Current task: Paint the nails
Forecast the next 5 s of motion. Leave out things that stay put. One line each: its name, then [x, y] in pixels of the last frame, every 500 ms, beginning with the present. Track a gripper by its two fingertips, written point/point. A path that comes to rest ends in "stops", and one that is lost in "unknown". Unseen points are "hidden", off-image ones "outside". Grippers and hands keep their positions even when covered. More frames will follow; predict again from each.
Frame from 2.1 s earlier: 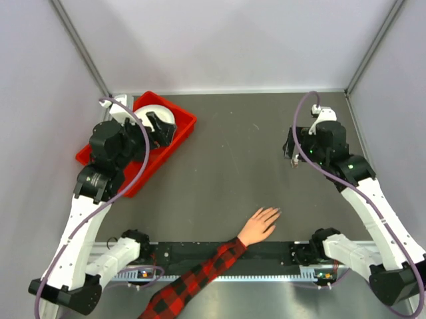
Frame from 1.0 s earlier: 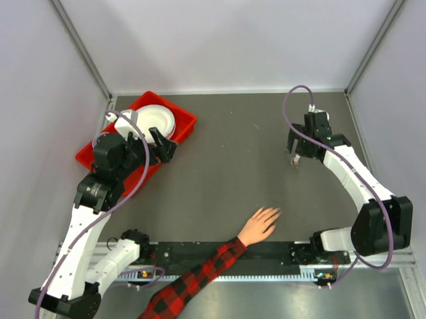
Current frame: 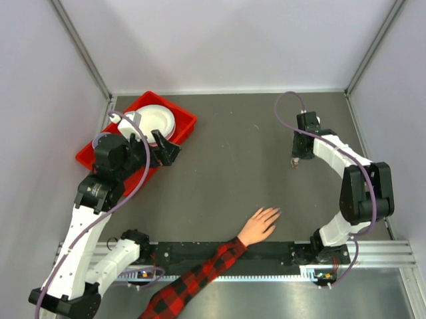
glitter nail polish bottle: [295, 163] [290, 163] [264, 164] [247, 168] [239, 177] [232, 185] [232, 186] [232, 185] [228, 179] [219, 163] [215, 159]
white brush cap: [297, 158] [292, 158] [267, 159] [252, 162] [244, 171] [237, 179] [235, 181] [234, 180] [234, 179] hidden hidden
robot's left gripper: [160, 149]/[181, 147] [173, 148]/[191, 148] [209, 149]/[221, 156] [225, 167]/[227, 181] [232, 179]/[230, 190] [234, 184]/[232, 194] [234, 187]/[233, 192] [235, 186]/[234, 192] [233, 181]/[234, 185] [220, 159]/[224, 163] [220, 157]/[224, 161]
robot's right gripper: [296, 157]/[301, 158] [296, 159]/[298, 159] [265, 160]/[267, 159] [249, 162]/[250, 162] [240, 176]/[240, 175] [235, 176]/[236, 175] [235, 178]/[235, 177] [233, 177]/[234, 176] [230, 176]/[238, 169] [226, 150]/[238, 149] [213, 151]/[221, 150]

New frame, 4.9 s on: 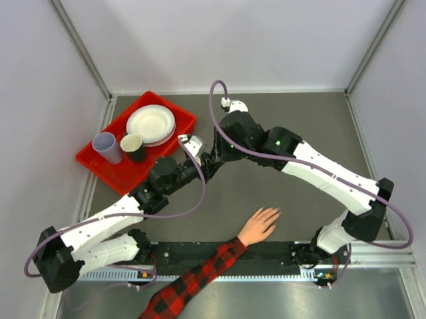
glitter nail polish bottle: [214, 159] [219, 165] [223, 183] [220, 189] [210, 158] hidden [222, 186] [222, 188] [212, 168] [206, 160] [208, 160]
white brush cap: hidden hidden hidden [219, 177] [210, 150] hidden [221, 176] [221, 177] [211, 159] hidden hidden
robot's left gripper: [220, 157]/[224, 161] [220, 159]/[224, 163] [233, 195]/[232, 201] [227, 179]/[229, 185] [212, 155]/[216, 160] [213, 156]/[218, 159] [222, 176]/[224, 182] [228, 191]/[228, 197] [214, 162]/[217, 167] [212, 158]/[216, 162] [213, 159]/[217, 163]
robot's right gripper: [214, 152]/[223, 151] [217, 150]/[219, 150] [220, 186]/[220, 184] [213, 181]/[218, 166] [211, 149]/[222, 145] [209, 150]/[215, 148] [216, 170]/[217, 169] [217, 189]/[218, 176] [220, 150]/[232, 144] [206, 152]/[218, 147] [207, 150]/[211, 148]

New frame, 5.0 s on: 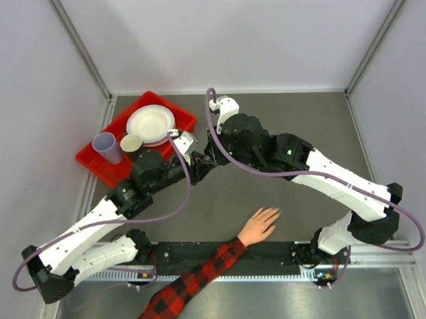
glitter nail polish bottle: [208, 160] [220, 181] [220, 169] [213, 159] [208, 156] [209, 158] [222, 185] [222, 171] hidden hidden [227, 188]
white brush cap: hidden [218, 171] [221, 161] [214, 151] [209, 146] hidden [222, 177] [223, 162] hidden hidden [225, 175]
robot's left gripper: [213, 159]/[217, 163] [225, 181]/[226, 187] [229, 178]/[230, 184] [216, 156]/[219, 161] [212, 153]/[216, 157] [214, 155]/[218, 160] [228, 185]/[228, 191] [229, 173]/[230, 179] [215, 152]/[219, 157] [217, 158]/[220, 162] [233, 189]/[232, 194]
robot's right gripper: [207, 150]/[211, 148] [216, 171]/[217, 169] [222, 178]/[223, 165] [213, 147]/[226, 140] [208, 148]/[217, 144] [207, 148]/[212, 145] [216, 175]/[217, 174] [219, 173]/[222, 159] [207, 149]/[218, 143] [210, 151]/[213, 149] [221, 181]/[220, 178]

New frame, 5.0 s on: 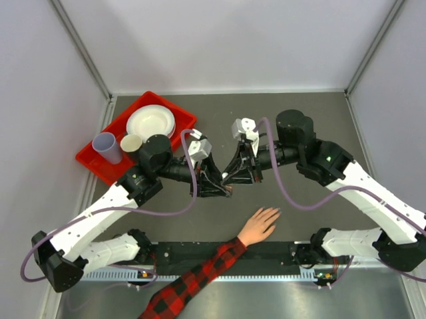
glitter nail polish bottle: [228, 189] [221, 159] hidden [227, 183] [224, 181] [221, 163] [220, 159] hidden [222, 160] [224, 162] [225, 175]
white brush cap: [225, 176] [221, 151] hidden [224, 171] [220, 171] [219, 155] [218, 152] hidden [220, 148] [222, 150] [222, 164]
robot's left gripper: [233, 189]/[232, 194] [224, 157]/[227, 162] [220, 146]/[224, 150] [224, 165]/[226, 170] [230, 181]/[230, 187] [224, 161]/[225, 167] [223, 159]/[225, 164] [224, 158]/[226, 163] [224, 159]/[227, 164] [227, 159]/[229, 165] [229, 179]/[229, 185]
robot's right gripper: [221, 181]/[220, 178] [230, 142]/[242, 134] [211, 140]/[221, 136] [216, 156]/[217, 156] [216, 181]/[217, 167] [225, 150]/[236, 142] [220, 151]/[229, 145] [217, 152]/[223, 148] [220, 150]/[220, 149] [222, 152]/[223, 151] [221, 169]/[221, 168]

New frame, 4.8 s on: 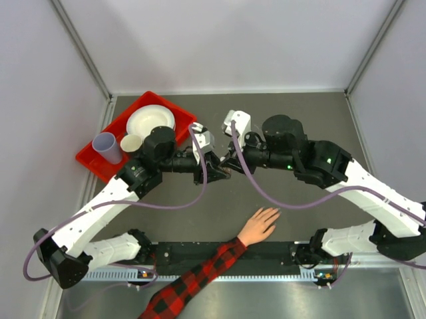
glitter nail polish bottle: [226, 171] [224, 179] [223, 177] [223, 175] [220, 165] [222, 152] [231, 142] [235, 139] stops
white brush cap: [223, 160] [221, 169] [223, 164] [226, 160] [243, 158] hidden hidden hidden hidden hidden hidden
robot's left gripper: [230, 170]/[230, 176] [228, 180]/[228, 186] [228, 178]/[228, 184] [228, 177]/[228, 183] [225, 169]/[226, 175] [222, 148]/[226, 153] [233, 143]/[237, 147] [236, 139]/[240, 144] stops
robot's right gripper: [222, 161]/[222, 160] [219, 169]/[220, 168] [222, 166]/[222, 165] [224, 161]/[224, 160] [235, 153]/[236, 152] [276, 180]/[277, 180] [285, 200]/[286, 200] [287, 200]/[287, 200] [285, 202]/[286, 202] [282, 203]/[283, 203] [283, 204]/[284, 204]

